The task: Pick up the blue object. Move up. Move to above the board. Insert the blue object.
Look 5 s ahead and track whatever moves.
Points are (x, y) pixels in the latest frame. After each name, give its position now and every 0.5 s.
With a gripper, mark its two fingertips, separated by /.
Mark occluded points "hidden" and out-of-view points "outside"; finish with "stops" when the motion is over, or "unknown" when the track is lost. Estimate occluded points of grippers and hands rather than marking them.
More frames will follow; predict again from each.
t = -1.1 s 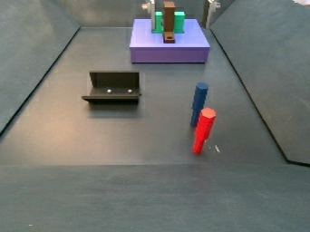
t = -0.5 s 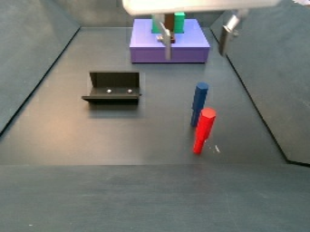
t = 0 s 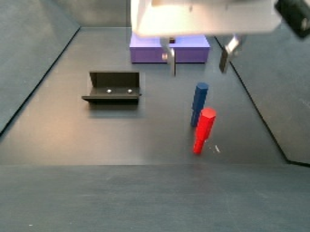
blue hexagonal peg: (199, 104) (197, 102) (196, 100) (195, 98) (194, 98) (194, 95) (196, 83) (203, 41) (211, 5) hidden hidden
gripper: (172, 71)/(219, 69) (175, 93)/(219, 92) (183, 100)/(210, 99) (183, 94)/(203, 94) (182, 92)/(201, 92) (181, 94)/(201, 94) (183, 79)/(204, 80) (193, 14)/(221, 14) outside outside outside

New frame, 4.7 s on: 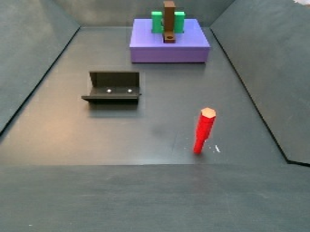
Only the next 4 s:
gripper: outside outside outside outside outside outside outside outside (160, 6)/(171, 6)

